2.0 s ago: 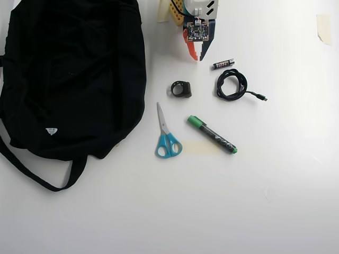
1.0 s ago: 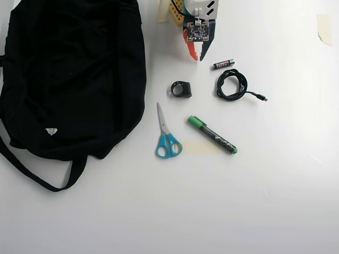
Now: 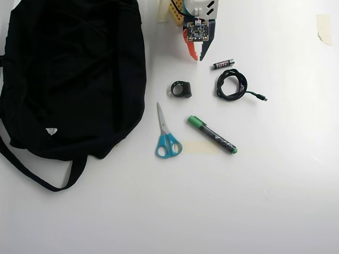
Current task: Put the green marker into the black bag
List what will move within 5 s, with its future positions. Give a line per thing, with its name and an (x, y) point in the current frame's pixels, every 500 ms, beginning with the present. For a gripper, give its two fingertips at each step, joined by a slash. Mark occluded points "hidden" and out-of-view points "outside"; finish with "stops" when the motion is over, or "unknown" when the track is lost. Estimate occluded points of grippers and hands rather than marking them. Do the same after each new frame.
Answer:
gripper: (200, 60)/(200, 60) (203, 71)/(203, 71) (210, 79)/(210, 79) (217, 78)/(216, 78) (211, 90)/(211, 90) (207, 106)/(206, 106) (208, 125)/(208, 125) (210, 142)/(210, 142) (209, 147)/(209, 147) (217, 142)/(217, 142) (228, 117)/(228, 117)

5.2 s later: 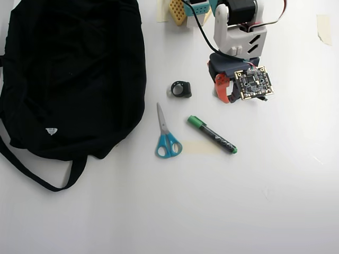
gripper: (231, 108)/(231, 108) (229, 100)/(229, 100) (227, 99)/(227, 100) (215, 100)/(214, 102) (209, 104)/(204, 112) (211, 113)/(204, 126) (210, 115)/(203, 131) (218, 113)/(212, 131) (222, 126)/(217, 144) (222, 128)/(216, 145) (219, 128)/(213, 145)

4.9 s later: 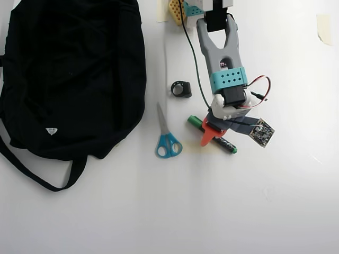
green marker: (212, 134) (212, 134) (212, 134) (212, 134) (212, 134) (216, 131) (218, 130) (220, 131) (222, 133) (225, 134) (220, 122)
gripper: (220, 128)/(214, 144) (216, 129)/(209, 145) (216, 128)/(209, 145) (215, 127)/(208, 143) (216, 127)/(211, 137) (216, 127)/(213, 134) (217, 128)/(215, 130) (219, 130)/(218, 133) (222, 127)/(220, 130) (224, 130)/(222, 132) (214, 123)/(212, 126)

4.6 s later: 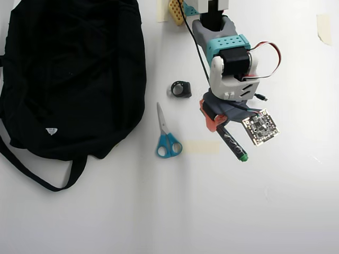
green marker: (225, 134) (219, 118) (213, 102) (206, 81) (181, 60) (155, 40) (110, 26) (85, 36) (78, 51) stops
gripper: (224, 129)/(222, 132) (211, 120)/(209, 123) (210, 102)/(207, 104) (209, 79)/(206, 81) (189, 62)/(186, 64) (163, 48)/(159, 48) (118, 31)/(114, 30) (75, 45)/(72, 43) (82, 55)/(73, 48) (179, 120)/(179, 120) (188, 91)/(188, 91)

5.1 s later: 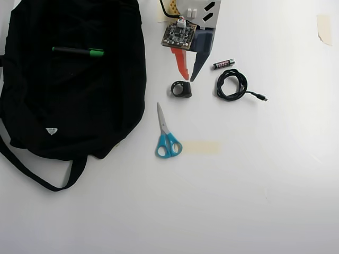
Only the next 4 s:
gripper: (191, 87)/(190, 87) (196, 73)/(196, 73) (201, 65)/(201, 65) (206, 65)/(206, 65) (203, 65)/(203, 65) (197, 61)/(197, 61) stops

